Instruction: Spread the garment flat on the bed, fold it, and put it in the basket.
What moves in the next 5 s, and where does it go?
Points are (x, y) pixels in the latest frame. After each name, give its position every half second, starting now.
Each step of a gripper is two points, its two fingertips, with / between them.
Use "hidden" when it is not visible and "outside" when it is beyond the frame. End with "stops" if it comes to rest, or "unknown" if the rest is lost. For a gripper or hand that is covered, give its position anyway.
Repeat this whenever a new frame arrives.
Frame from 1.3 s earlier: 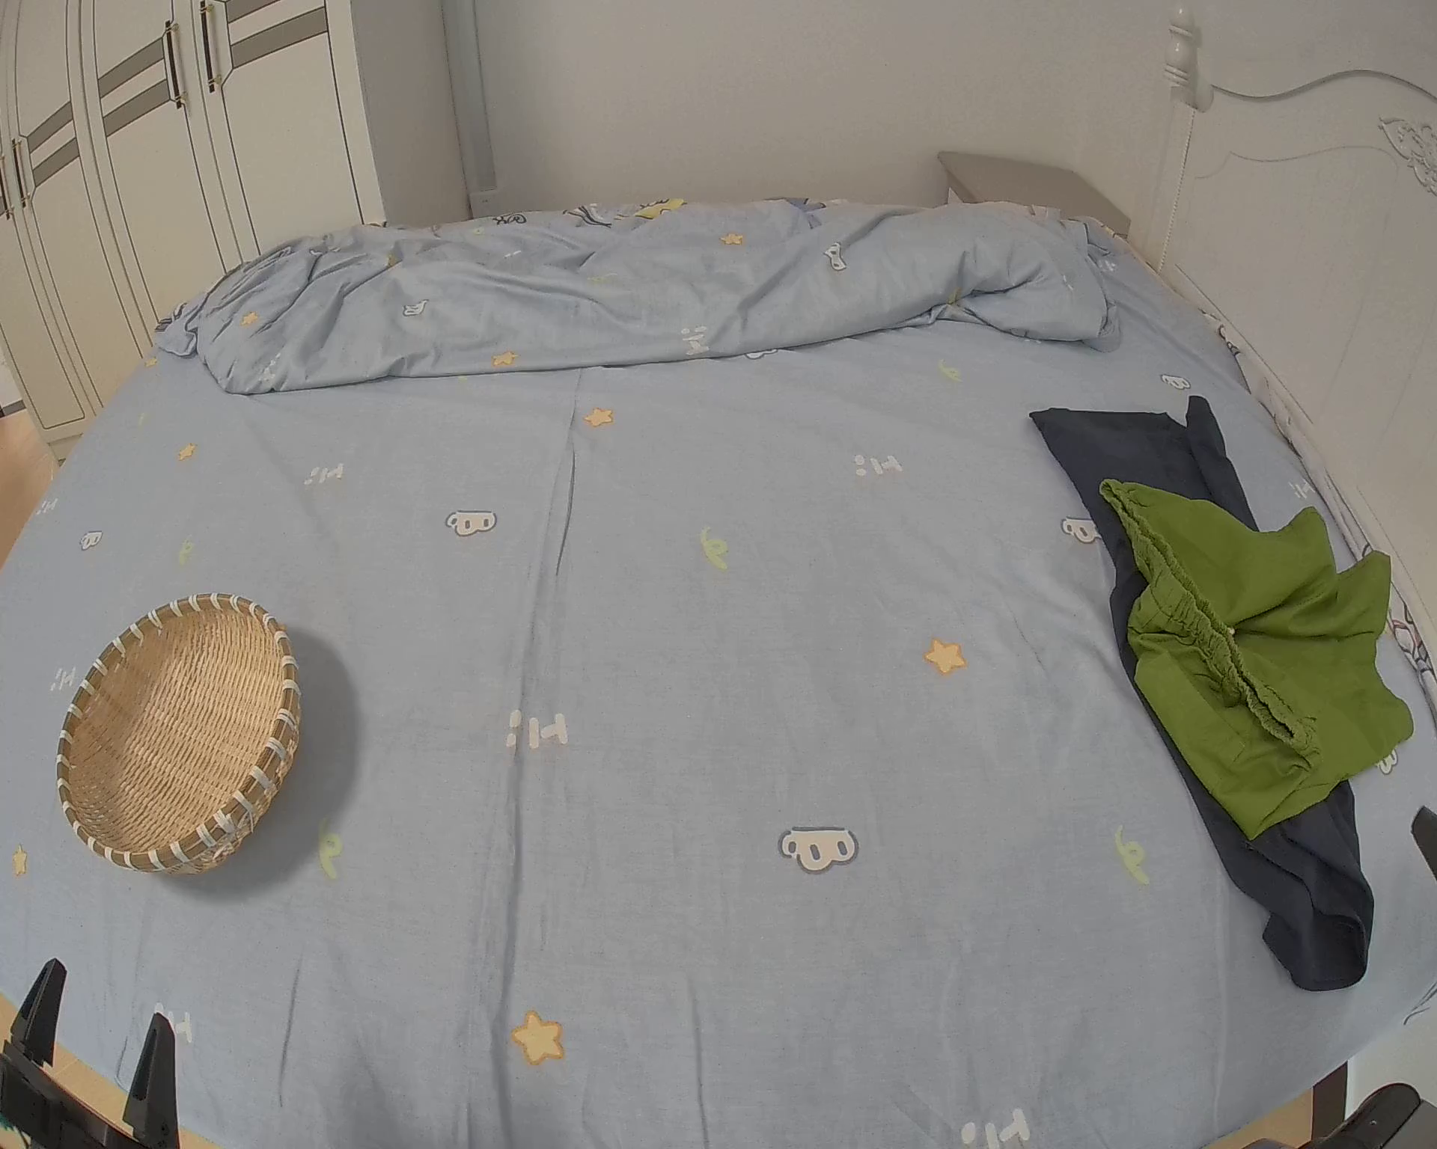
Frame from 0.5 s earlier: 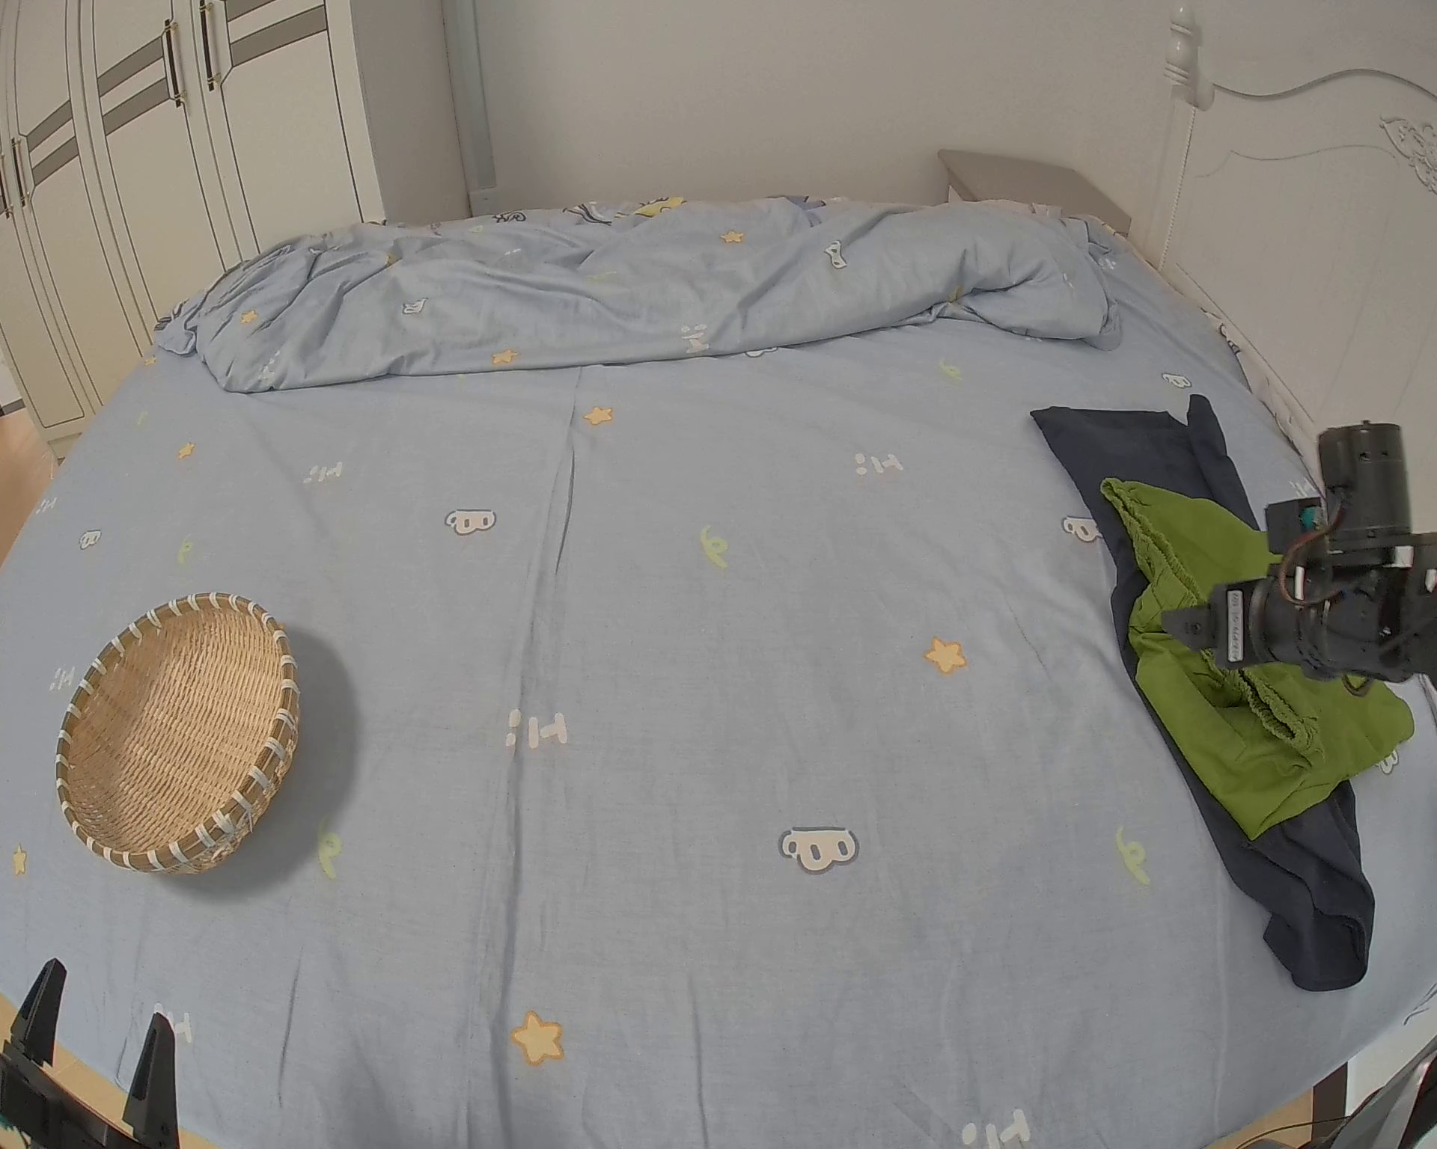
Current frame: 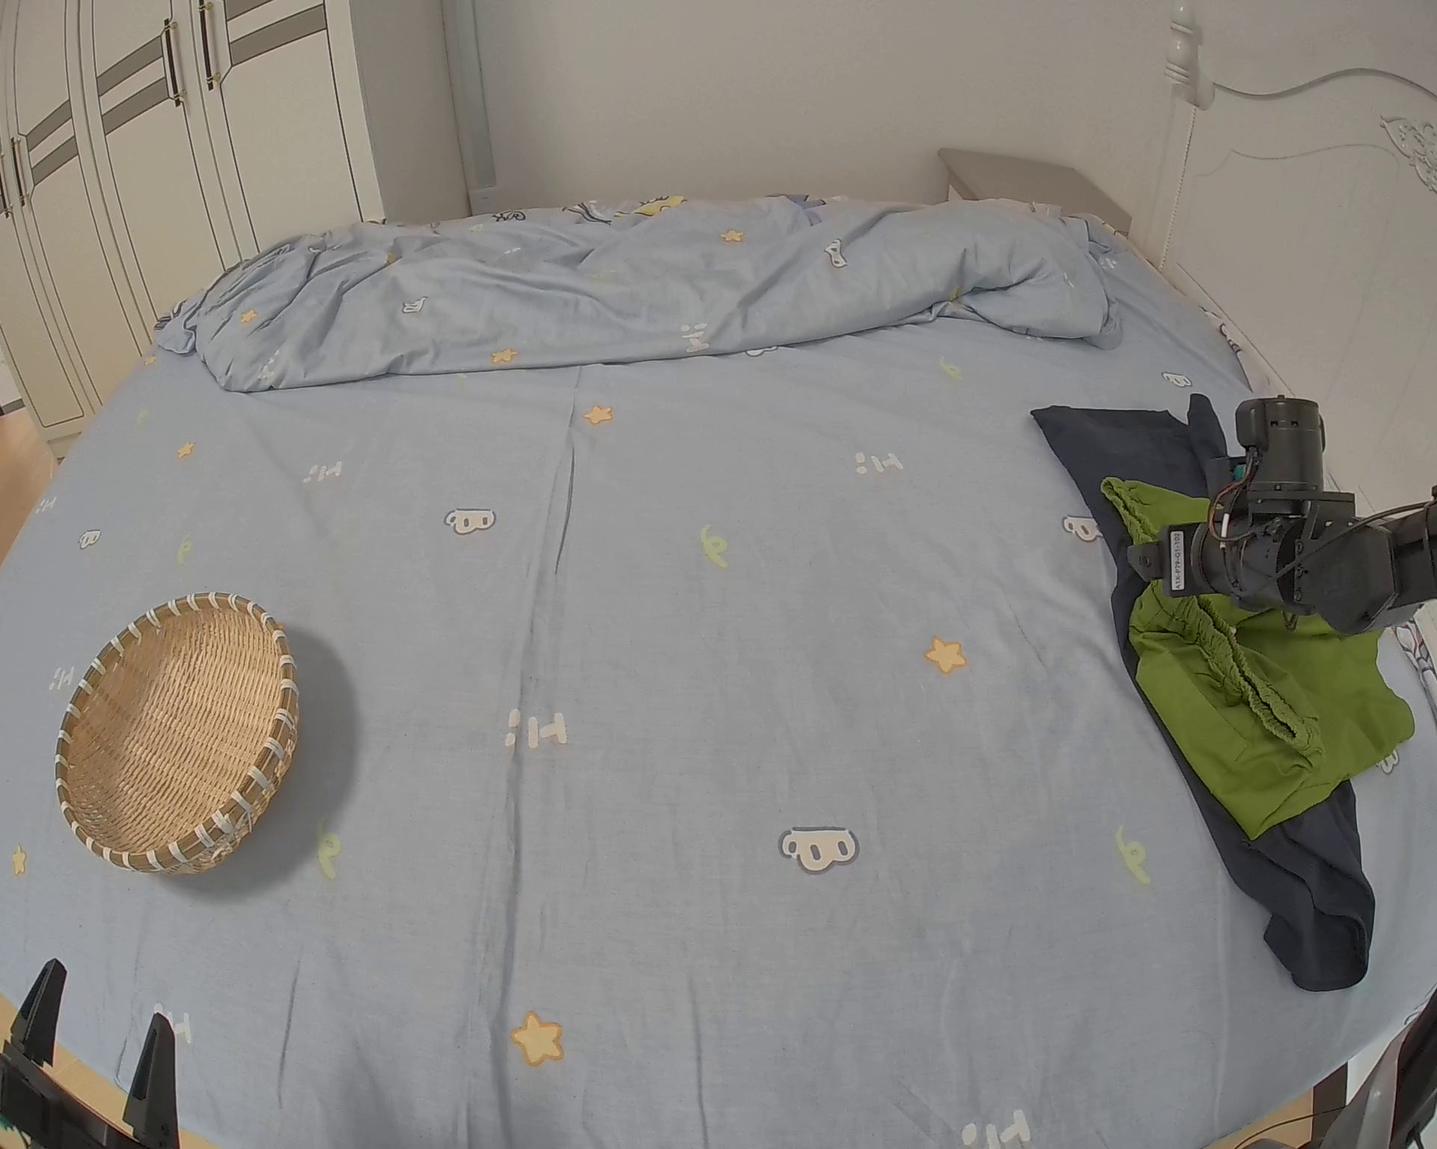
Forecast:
green drawstring shorts: (1255, 651) (1256, 652) (1257, 652) (1250, 667) (1194, 725) (1033, 707) (872, 791) (807, 826) stops
robot's left gripper: (60, 957)/(162, 1014) (60, 957)/(162, 1014) (60, 957)/(162, 1014) (60, 957)/(162, 1014) (60, 957)/(162, 1014) (60, 957)/(162, 1014) (60, 957)/(162, 1014) (60, 957)/(162, 1014) (60, 957)/(164, 1015) (34, 936)/(126, 991) outside
robot's right gripper: (1135, 552)/(1226, 542) (1140, 594)/(1210, 586) (1163, 594)/(1173, 593) (1183, 575)/(1193, 575) (1094, 644)/(1106, 647) (861, 492)/(878, 496) (586, 543)/(612, 546) (477, 628)/(669, 628) (730, 667)/(883, 678) (979, 737)/(1083, 760) (1014, 748)/(1111, 773)

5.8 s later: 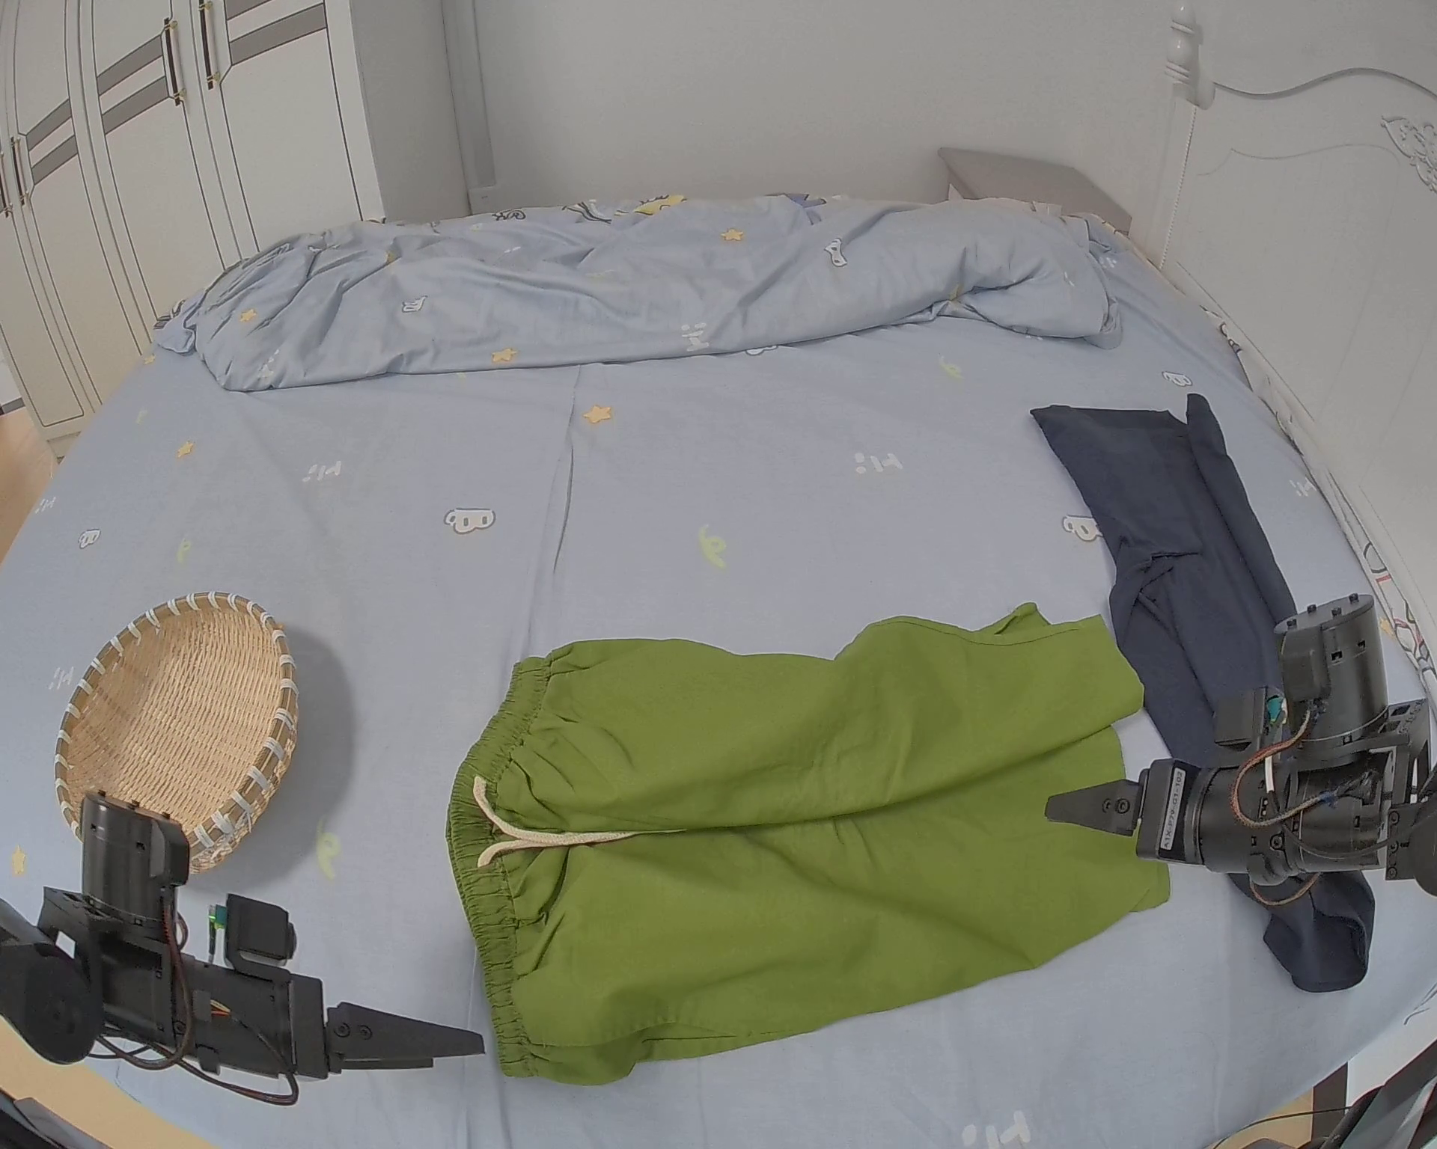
green drawstring shorts: (799, 830) (799, 830) (799, 830) (799, 830) (799, 830) (799, 830) (799, 830) (797, 828) (769, 833) (756, 838) (754, 838)
robot's left gripper: (429, 1048)/(476, 1040) (471, 1036)/(524, 1019) (494, 1013)/(554, 1001) (506, 1005)/(571, 998) (519, 996)/(584, 993) (519, 981)/(583, 966) (507, 979)/(555, 967) (509, 961)/(515, 959) (418, 939)/(423, 937) (389, 928)/(394, 926) (387, 926)/(392, 924)
robot's right gripper: (1051, 808)/(1142, 828) (1054, 809)/(1145, 829) (1055, 808)/(1146, 828) (1055, 809)/(1146, 829) (1055, 809)/(1146, 829) (1056, 809)/(1146, 830) (1056, 810)/(1146, 830) (1057, 811)/(1147, 831) (1110, 824)/(1185, 842) (1121, 898)/(1178, 910) (1092, 932)/(1136, 944)

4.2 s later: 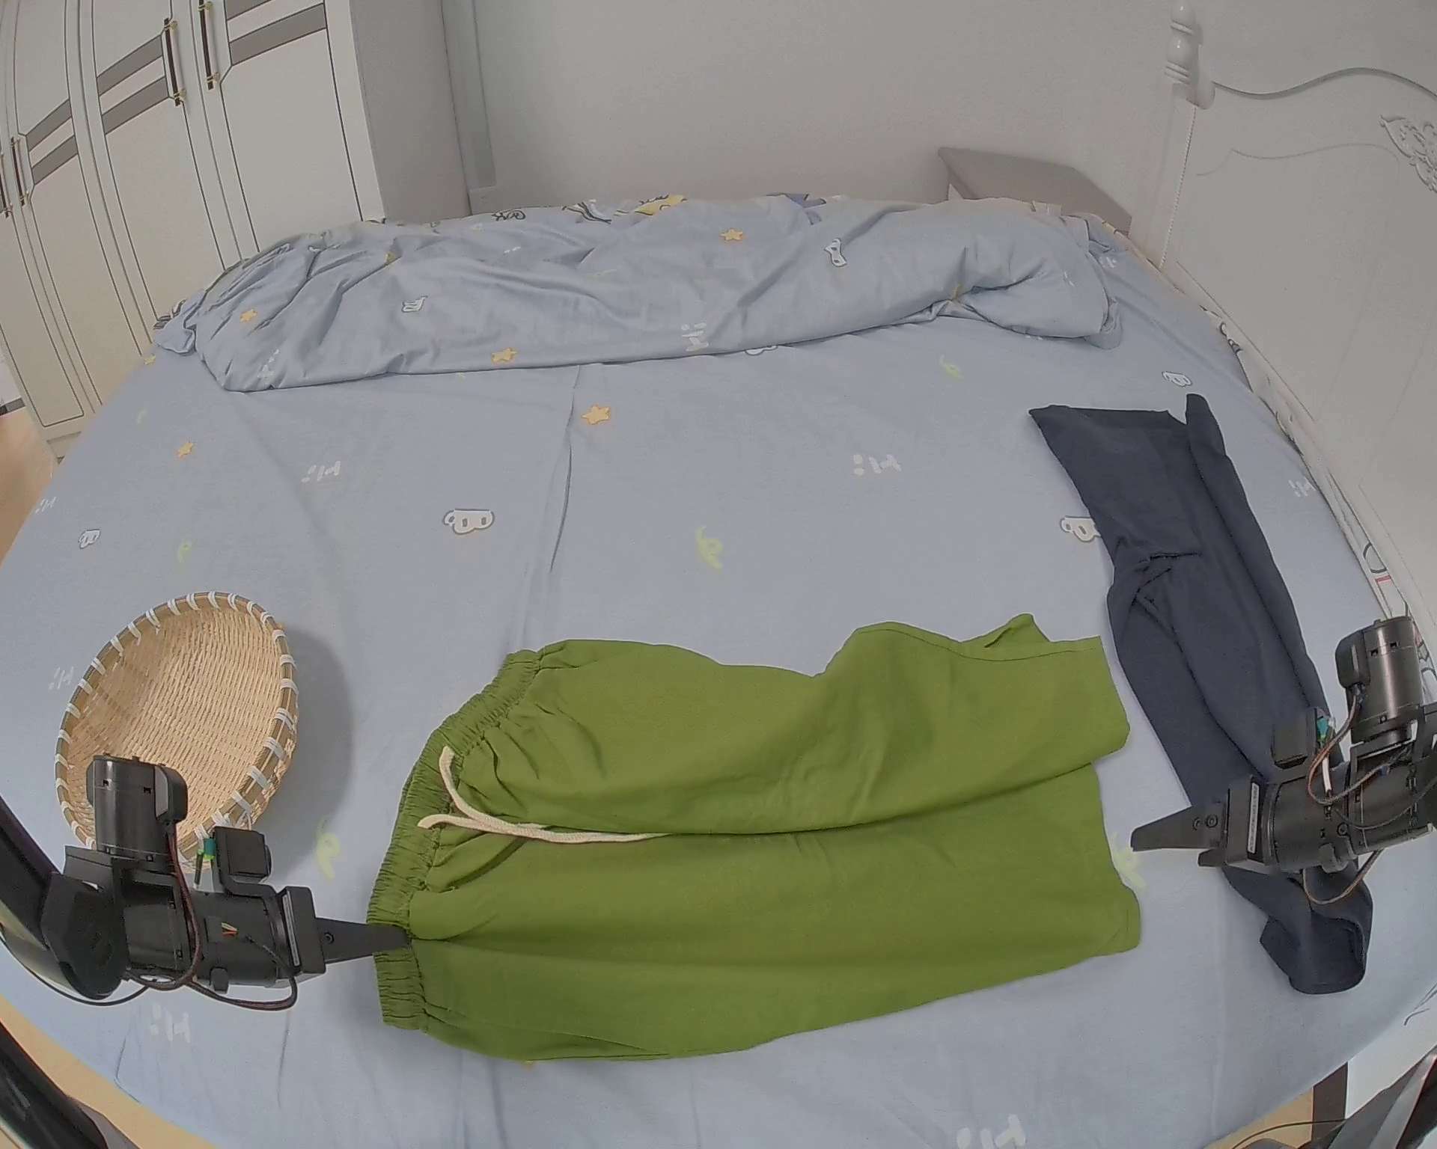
green drawstring shorts: (757, 837) (755, 838) (754, 839) (752, 839) (754, 864) (755, 889) (757, 913) (753, 926) (749, 940) stops
robot's left gripper: (396, 934)/(401, 932) (388, 924)/(393, 923) (388, 930)/(393, 928) (389, 929)/(394, 928) (387, 929)/(392, 928) (383, 958)/(388, 956) (363, 1016)/(369, 1015) (353, 1021)/(359, 1020) (341, 1032)/(382, 1027) (319, 995)/(380, 985) (306, 760)/(367, 732)
robot's right gripper: (1135, 841)/(1201, 857) (1105, 919)/(1154, 931) (1087, 929)/(1126, 943) (1076, 928)/(1112, 943) (1084, 937)/(1089, 939) (1107, 946)/(1109, 947) (1148, 1011)/(1153, 1011) (1119, 1071)/(1124, 1069) (1103, 1098)/(1118, 1093) (1096, 1071)/(1153, 1054) (1143, 836)/(1196, 832)

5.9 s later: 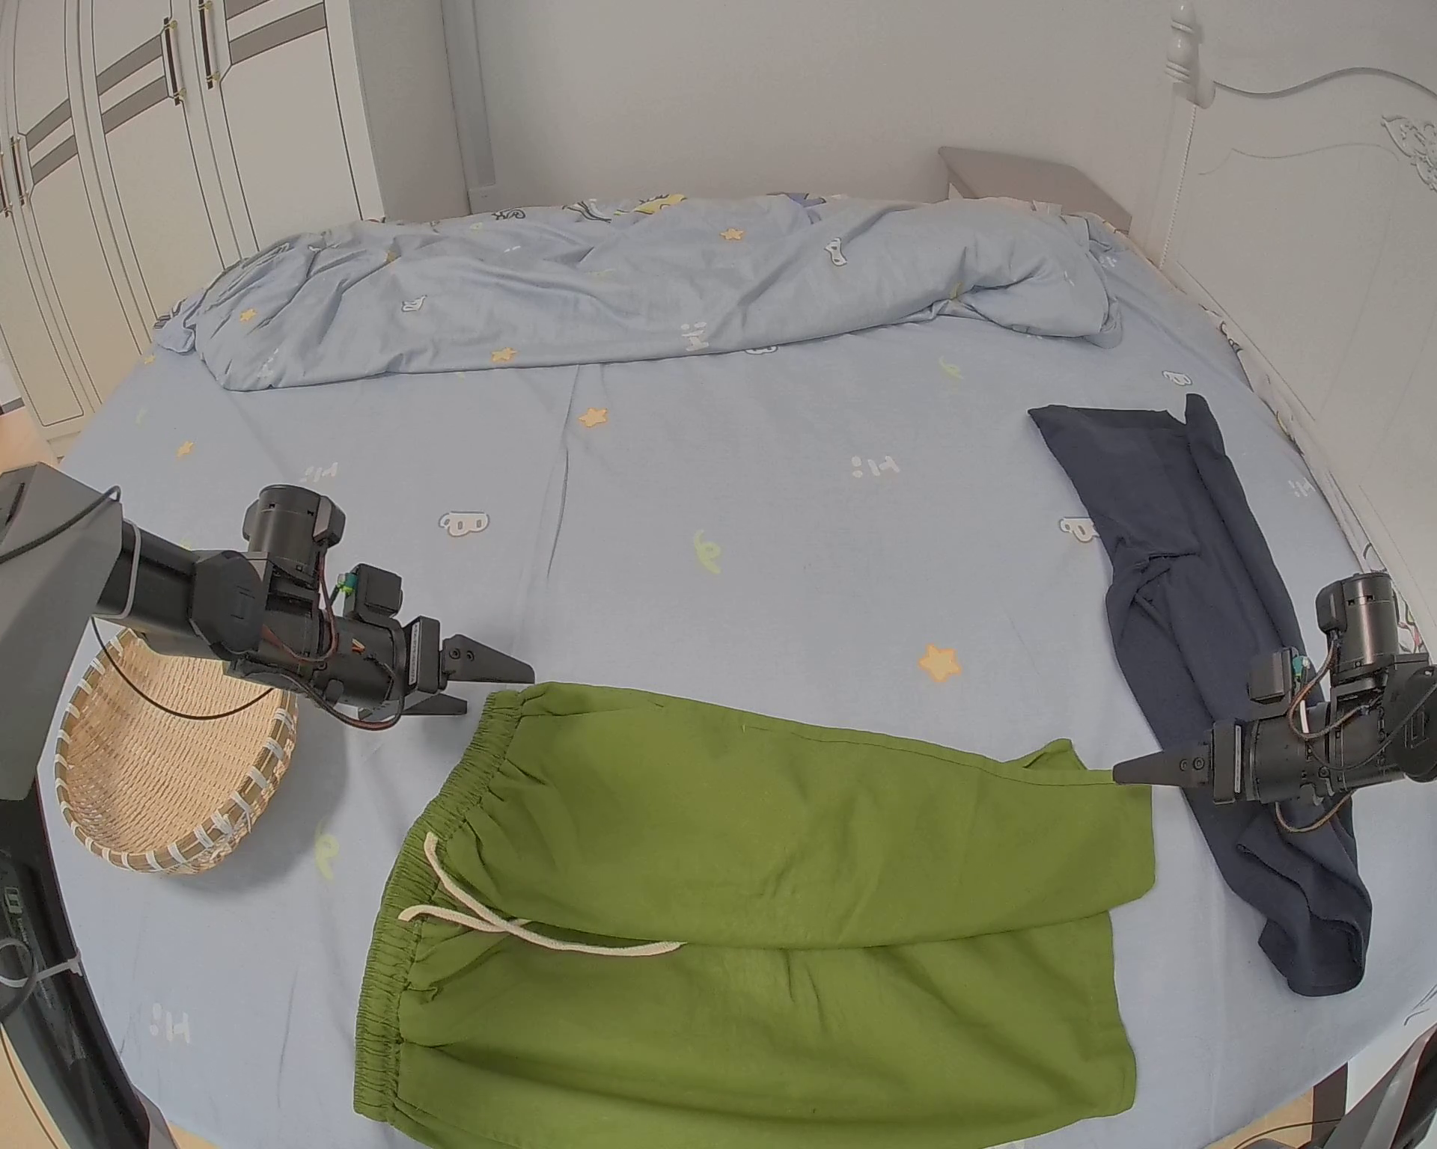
green drawstring shorts: (748, 945) (746, 942) (740, 935) (739, 932) (739, 934) (739, 934) (740, 922) (743, 901) (746, 882) (749, 862) (745, 849)
robot's left gripper: (465, 698)/(528, 673) (505, 713)/(545, 700) (501, 699)/(508, 696) (486, 689)/(493, 687) (487, 691)/(494, 689) (485, 691)/(493, 688) (481, 691)/(488, 689) (429, 644)/(436, 641) (402, 613)/(409, 610) stops
robot's right gripper: (1117, 774)/(1172, 777) (1117, 776)/(1172, 779) (1118, 780)/(1173, 783) (1115, 802)/(1170, 806) (1086, 777)/(1137, 786) (1078, 777)/(1109, 782) (1103, 768)/(1106, 769) (1074, 634)/(1079, 634) (1045, 562)/(1051, 561) (1126, 613)/(1131, 610) (1079, 558)/(1085, 558)

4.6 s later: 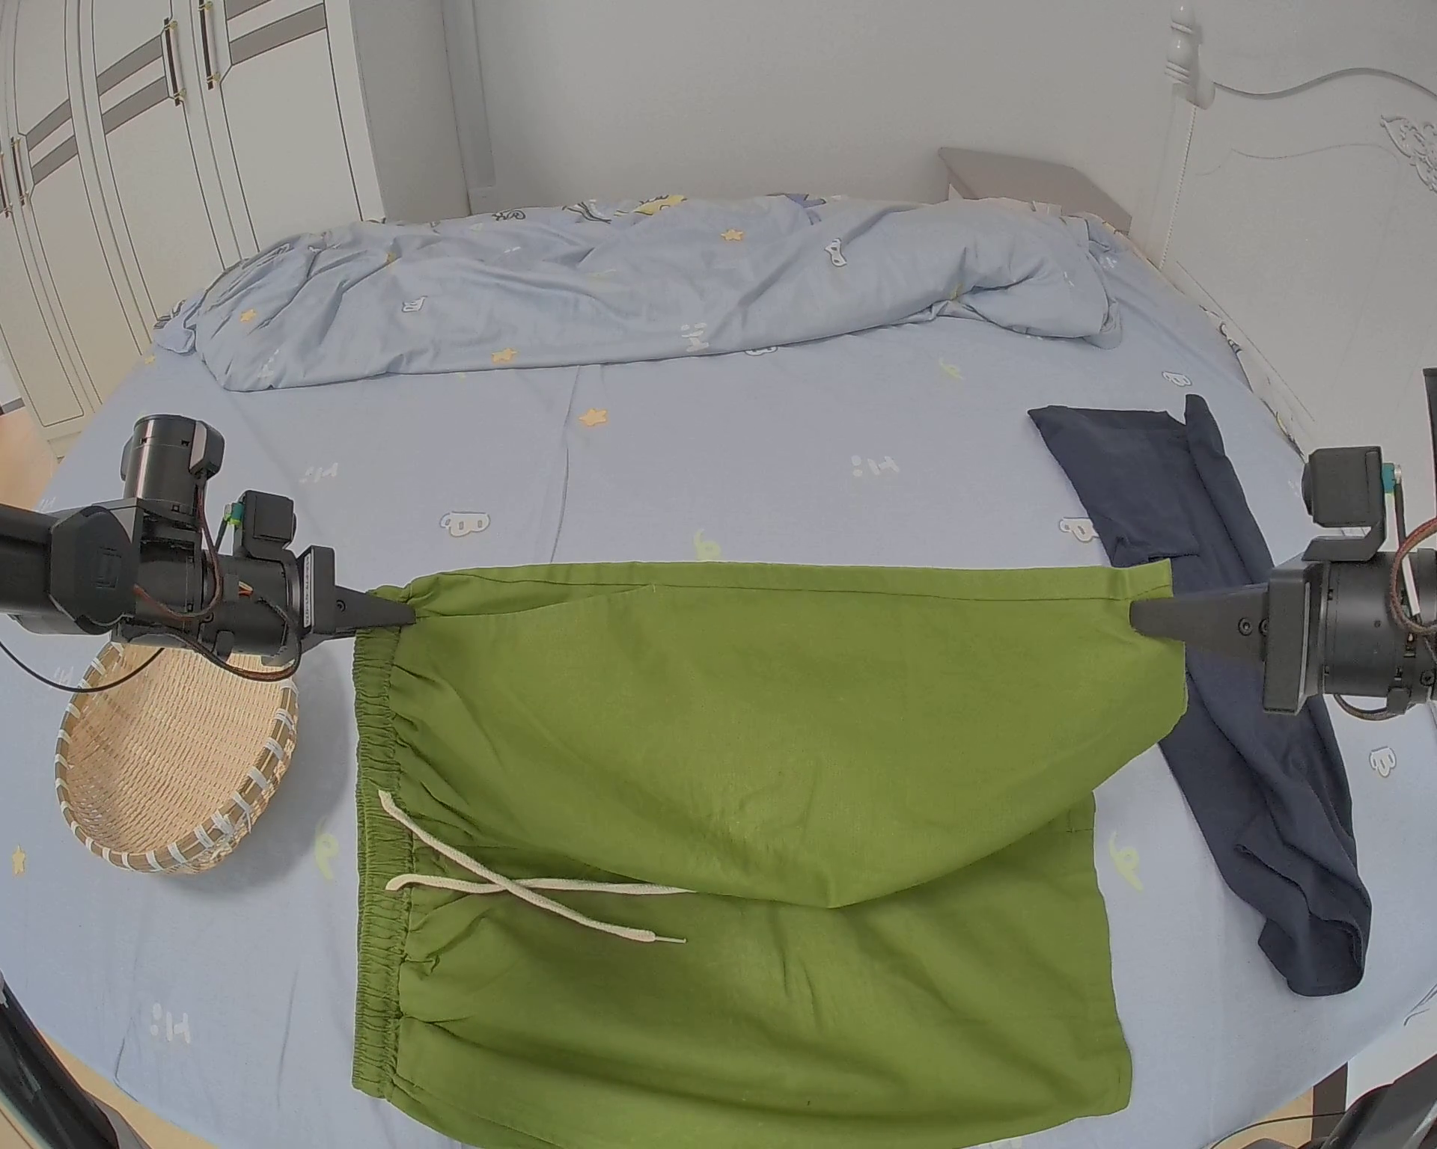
green drawstring shorts: (750, 857) (744, 846) (738, 821) (732, 807) (729, 809) (727, 820) stops
robot's left gripper: (402, 614)/(409, 611) (397, 604)/(404, 601) (378, 568)/(385, 566) (377, 574)/(384, 572) (379, 581)/(386, 579) (380, 593)/(396, 588) (359, 596)/(429, 575) (343, 696)/(416, 667) (343, 918)/(407, 891) (354, 962)/(418, 934) (379, 988)/(445, 965)
robot's right gripper: (1136, 615)/(1140, 613) (1052, 537)/(1057, 537) (1001, 500)/(1007, 499) (984, 480)/(990, 479) (981, 492)/(987, 491) (975, 505)/(990, 503) (944, 507)/(1030, 497) (1005, 593)/(1091, 599) (1080, 723)/(1158, 739) (1103, 720)/(1178, 736) (1105, 721)/(1180, 737)

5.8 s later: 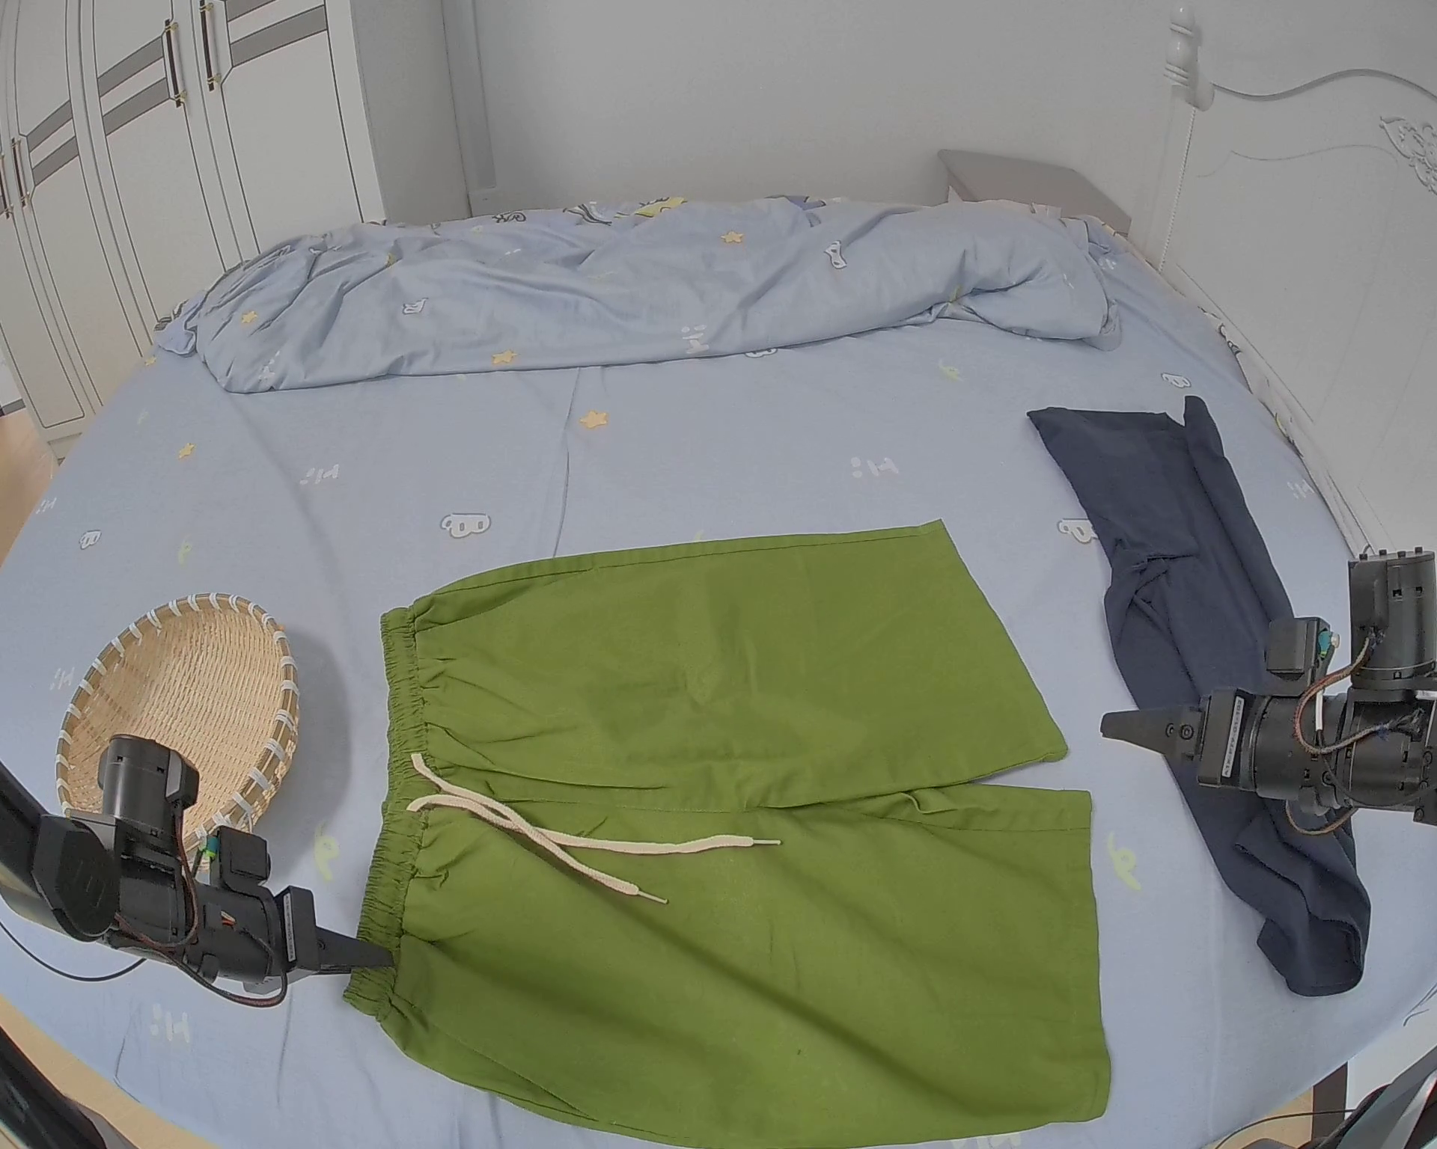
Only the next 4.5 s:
green drawstring shorts: (727, 830) (722, 832) (719, 833) (718, 833) (718, 833) (718, 833) (718, 829) (717, 825) (712, 756) (723, 678)
robot's left gripper: (383, 956)/(389, 953) (357, 981)/(364, 980) (343, 970)/(349, 970) (343, 966)/(349, 966) (343, 966)/(350, 966) (344, 967)/(350, 967) (342, 967)/(348, 966) (338, 972)/(344, 971) (314, 853)/(320, 848) (322, 695)/(328, 688)
robot's right gripper: (1106, 725)/(1181, 741) (1099, 908)/(1169, 907) (1074, 1080)/(1132, 1055) (1050, 1105)/(1103, 1079) (1031, 1118)/(1079, 1092) (1018, 1118)/(1065, 1091) (1051, 1124)/(1054, 1122) (1067, 1124)/(1070, 1122) (1076, 839)/(1081, 839) (1057, 559)/(1064, 560)

